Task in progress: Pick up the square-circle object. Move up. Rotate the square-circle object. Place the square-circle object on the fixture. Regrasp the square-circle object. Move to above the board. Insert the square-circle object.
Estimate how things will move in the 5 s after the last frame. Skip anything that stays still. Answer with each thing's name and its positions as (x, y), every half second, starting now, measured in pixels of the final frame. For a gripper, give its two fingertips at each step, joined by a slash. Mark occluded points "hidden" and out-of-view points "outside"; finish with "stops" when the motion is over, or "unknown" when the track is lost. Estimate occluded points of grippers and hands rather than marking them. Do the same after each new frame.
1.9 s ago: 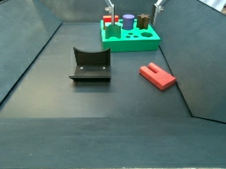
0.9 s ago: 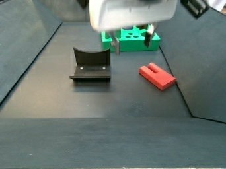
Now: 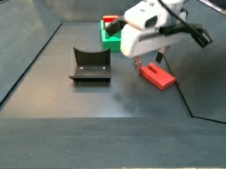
red square-circle peg: (157, 76) (157, 78) (158, 78) (160, 73) (162, 69) (162, 65) (157, 61) (152, 59) (146, 59) (139, 58) (135, 56)
gripper: (138, 70)/(156, 63) (138, 77)/(156, 69) (143, 75)/(152, 72) (145, 74)/(153, 71) (145, 72)/(153, 68) (145, 61)/(154, 58) (140, 55)/(150, 52) (139, 53)/(152, 53) (139, 52)/(152, 54) (139, 51)/(151, 55) (140, 50)/(150, 56)

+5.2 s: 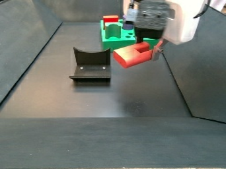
red square-circle peg: (133, 55) (133, 52) (133, 50) (134, 48) (137, 48) (142, 47) (147, 46) (145, 57) (141, 68) (139, 71) (139, 71)
gripper: (141, 50)/(149, 56) (143, 50)/(147, 57) (145, 50)/(145, 57) (147, 50)/(143, 56) (149, 51)/(141, 55) (151, 52)/(139, 54) (152, 53)/(139, 53) (150, 64)/(138, 64) (147, 77)/(136, 77) (153, 76)/(128, 76) (157, 62)/(129, 62)

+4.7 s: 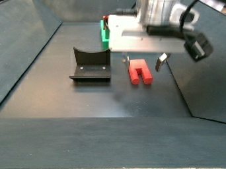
gripper: (154, 71)/(128, 71) (159, 55)/(130, 54) (158, 50)/(132, 54) (155, 49)/(136, 58) (150, 47)/(140, 60) (146, 46)/(146, 61) (141, 46)/(151, 61) (137, 47)/(156, 60) (133, 48)/(159, 58) (131, 50)/(161, 56) (131, 52)/(160, 54)

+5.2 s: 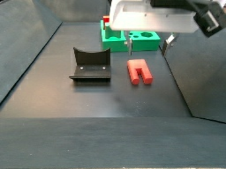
red square-circle peg: (139, 71) (139, 71) (139, 71) (141, 68) (144, 56) (147, 41) (148, 23) (140, 11) (125, 8) (110, 4) (100, 7)
gripper: (131, 54)/(160, 55) (130, 68)/(157, 69) (129, 78)/(154, 79) (135, 76)/(147, 77) (137, 66)/(149, 67) (139, 51)/(152, 52) (143, 29)/(158, 30) (130, 18)/(145, 20) (115, 13)/(129, 15) (100, 11)/(115, 14) (92, 21)/(107, 22)

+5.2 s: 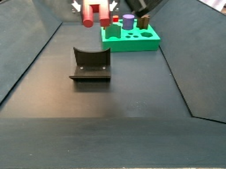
red square-circle peg: (96, 9) (91, 17) (92, 38) (92, 54) (91, 60) stops
gripper: (89, 22)/(103, 22) (84, 32)/(98, 32) (86, 53)/(98, 53) (86, 70)/(97, 70) (79, 70)/(104, 70) (75, 54)/(102, 54) (72, 38)/(101, 38) (73, 8)/(103, 8) (74, 6)/(103, 4) (74, 8)/(104, 5) (74, 7)/(105, 5)

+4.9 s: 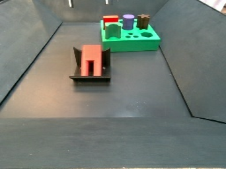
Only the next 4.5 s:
red square-circle peg: (91, 60) (91, 60) (91, 60) (91, 60) (91, 60) (91, 60) (92, 60) (94, 55) (97, 41) (100, 21)
gripper: (74, 7)/(105, 5) (74, 6)/(106, 4) (74, 5)/(106, 2) (76, 14)/(107, 11) (79, 36)/(107, 34) (80, 53)/(106, 52) (80, 57)/(105, 56) (88, 57)/(100, 56) (91, 40)/(103, 39) (93, 20)/(106, 19)

